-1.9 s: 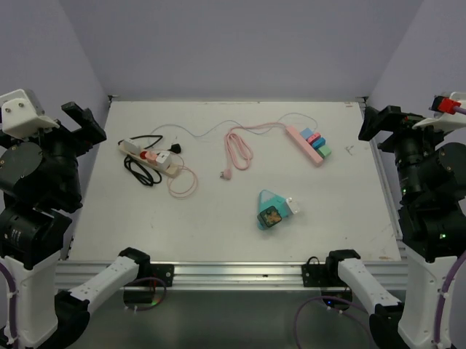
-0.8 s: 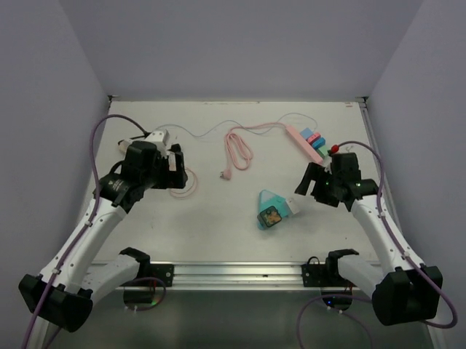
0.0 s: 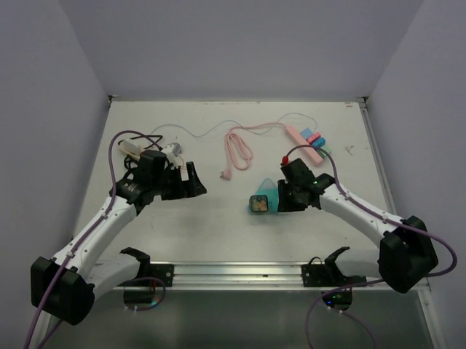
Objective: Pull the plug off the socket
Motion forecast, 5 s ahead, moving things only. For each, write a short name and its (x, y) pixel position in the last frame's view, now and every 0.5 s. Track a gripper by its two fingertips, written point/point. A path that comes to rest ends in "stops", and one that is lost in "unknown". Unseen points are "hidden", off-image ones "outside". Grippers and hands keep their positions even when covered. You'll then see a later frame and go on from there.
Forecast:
teal triangular power socket: (266, 198) (227, 193) (210, 196) (208, 196) (198, 182) (181, 175) (182, 175) (185, 176) (190, 175) stops
dark green cube adapter: (258, 204) (224, 203) (211, 206) (210, 207) (206, 193) (191, 184) (190, 187) (192, 190) (196, 188) stops
small white charger: hidden hidden (232, 196) (230, 196) (233, 191) (257, 184) (259, 181) (261, 178) hidden hidden hidden
robot's left gripper: (184, 193)/(206, 191) (191, 195)/(211, 190) (198, 191)/(214, 186) (204, 191)/(210, 189) (204, 178)/(210, 178) (170, 168)/(178, 167) (177, 166)/(184, 166) (179, 168)/(187, 168) (185, 167)/(192, 167) stops
robot's right gripper: (280, 209)/(287, 209) (243, 204)/(250, 202) (229, 204)/(234, 201) (225, 204)/(231, 201) (229, 197)/(234, 193) (250, 193)/(255, 189) (255, 184)/(260, 185) (262, 170)/(280, 175) (220, 189)/(237, 176) (192, 194)/(208, 179) (191, 193)/(201, 183)

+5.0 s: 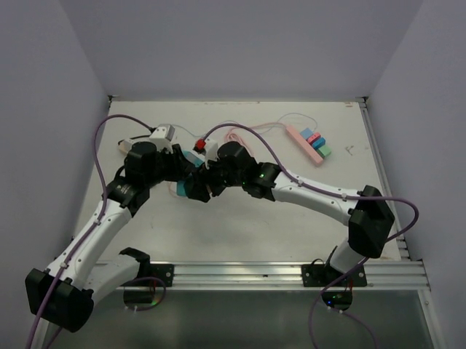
teal triangular power socket: (190, 173) (170, 169) (179, 173) (190, 188) (189, 205) (174, 204) (164, 212) stops
dark green cube adapter: (196, 187) (229, 199) (292, 188) (289, 189) (288, 192) stops
robot's left gripper: (185, 164)/(193, 165) (166, 159)/(175, 159) (175, 163)/(183, 164) (186, 180)/(193, 181) (185, 200)/(192, 199) (165, 195)/(171, 191) (144, 214)/(163, 200) (136, 202)/(158, 187) (133, 187)/(157, 173) (113, 166)/(130, 148) (109, 153)/(118, 139)
robot's right gripper: (191, 194)/(202, 183) (224, 206)/(235, 194) (283, 190)/(299, 189) (280, 183)/(295, 183) (276, 175)/(300, 176) (279, 175)/(303, 176) (279, 174)/(304, 176) (281, 162)/(307, 163) (272, 159)/(295, 160) (250, 179)/(270, 174) (248, 190)/(266, 182)

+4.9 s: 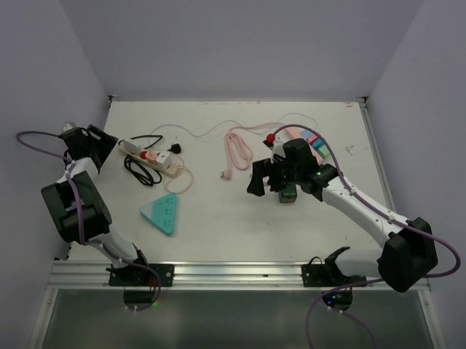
beige power strip with red sockets: (149, 160) (153, 160) (158, 161) (164, 162) (182, 159) (200, 166) (204, 172) (206, 176) (205, 179) (206, 184) (205, 192)
white plug adapter: (132, 146) (135, 147) (139, 147) (147, 146) (174, 142) (196, 153) (202, 158) (205, 161) (206, 163) (206, 169) (205, 175)
pink charger with thin cable: (151, 156) (155, 157) (158, 158) (166, 159) (190, 162) (210, 175) (216, 182) (218, 186) (217, 190) (218, 195) (217, 202)
large white charger: (164, 160) (167, 160) (171, 161) (178, 163) (201, 170) (219, 183) (225, 190) (227, 195) (226, 200) (227, 205) (227, 212)
robot's left gripper: (107, 154)/(117, 139) (118, 153)/(125, 143) (128, 153)/(133, 145) (136, 149)/(138, 144) (157, 136)/(160, 133) (176, 143)/(180, 141) (180, 150)/(185, 150) (182, 154)/(187, 153) (182, 165)/(194, 163) (183, 162)/(195, 160) (192, 166)/(202, 165)
robot's right gripper: (248, 190)/(267, 182) (246, 190)/(265, 182) (246, 189)/(264, 181) (245, 190)/(263, 183) (242, 194)/(260, 185) (226, 180)/(243, 168) (203, 172)/(220, 159) (203, 171)/(206, 169) (203, 174)/(206, 171) (203, 182)/(206, 179) (204, 187)/(206, 184)

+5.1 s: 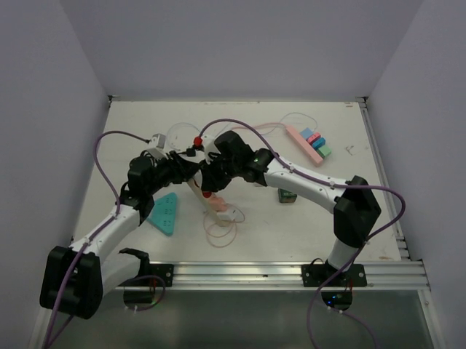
beige power strip with red sockets: (205, 194) (197, 187) (190, 183) (189, 183) (190, 186) (191, 186) (191, 188) (191, 189) (192, 190) (193, 190) (197, 185)
white plug adapter: (205, 177) (215, 179) (240, 187) (254, 195) (258, 193) (258, 193) hidden hidden hidden hidden hidden
pink charger with thin cable: (217, 204) (209, 199) (202, 197) (201, 198) (203, 201) (204, 202) (205, 203) (204, 204) (204, 204) (205, 204) (209, 199)
large white charger: (227, 214) (217, 209) (210, 207) (210, 207) (211, 210) (211, 212) (211, 215) (211, 216) (211, 216) (212, 216) (215, 212)
robot's left gripper: (195, 166)/(200, 165) (195, 164)/(200, 164) (179, 156)/(185, 156) (180, 159)/(186, 159) (181, 162)/(187, 162) (182, 164)/(188, 164) (182, 165)/(189, 165) (177, 166)/(194, 165) (180, 186)/(194, 185) (193, 189)/(200, 188) (195, 181)/(202, 182)
robot's right gripper: (203, 188)/(205, 186) (210, 190)/(213, 187) (236, 189)/(239, 187) (248, 207)/(251, 206) (248, 199)/(268, 198) (210, 204)/(227, 188) (202, 211)/(209, 202) (203, 210)/(207, 205) (203, 210)/(207, 205) (203, 211)/(208, 206) (207, 206)/(212, 201)

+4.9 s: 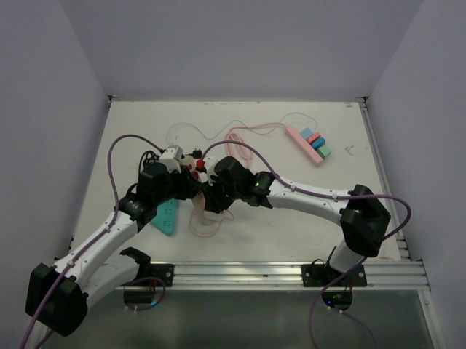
beige power strip with red sockets: (197, 187) (202, 177) (204, 168) (205, 165) (205, 163) (196, 166) (204, 160) (164, 161) (174, 157) (178, 160) (178, 161)
pink charger with thin cable: (208, 201) (212, 190) (214, 182) (216, 179) (217, 177) (208, 178) (215, 173) (245, 181) (247, 197) (243, 199) (243, 199)
large white charger: (215, 213) (218, 202) (221, 195) (223, 192) (223, 190) (214, 189) (222, 184) (180, 182) (192, 179) (197, 184) (199, 185)
robot's left gripper: (194, 184)/(201, 184) (199, 168)/(207, 169) (200, 159)/(207, 161) (201, 156)/(209, 157) (202, 154)/(210, 156) (189, 157)/(198, 157) (194, 151)/(203, 151) (156, 153)/(165, 153) (170, 150)/(179, 150) (176, 153)/(184, 153) (177, 154)/(185, 155)
robot's right gripper: (206, 208)/(211, 203) (212, 196)/(217, 191) (214, 189)/(219, 184) (218, 185)/(223, 180) (218, 183)/(223, 178) (206, 182)/(211, 177) (214, 178)/(219, 174) (246, 185)/(251, 181) (245, 202)/(251, 201) (232, 193)/(250, 187) (215, 179)/(233, 182)

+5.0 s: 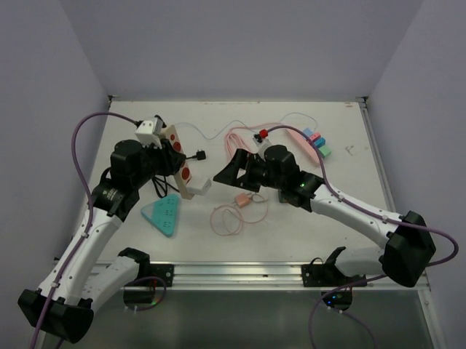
beige power strip with red sockets: (178, 161) (180, 160) (181, 159) (191, 158) (197, 156) (194, 149) (190, 148) (173, 164) (179, 166) (174, 159) (175, 159)
large white charger: (199, 185) (200, 185) (202, 183) (216, 180) (223, 176) (219, 168) (216, 164) (246, 167) (253, 207) (247, 203) (246, 204)
robot's left gripper: (177, 154)/(185, 155) (179, 151)/(187, 153) (178, 149)/(186, 150) (185, 149)/(193, 150) (190, 147)/(200, 148) (185, 139)/(196, 139) (179, 140)/(190, 138) (163, 146)/(171, 144) (169, 148)/(177, 146) (163, 138)/(170, 135) (151, 137)/(167, 129)
robot's right gripper: (214, 178)/(232, 182) (202, 179)/(216, 192) (201, 177)/(205, 182) (216, 177)/(220, 183) (228, 174)/(232, 181) (221, 162)/(226, 168) (214, 157)/(220, 163) (247, 163)/(252, 169) (253, 207)/(258, 210) (245, 193)/(260, 196) (277, 179)/(302, 180)

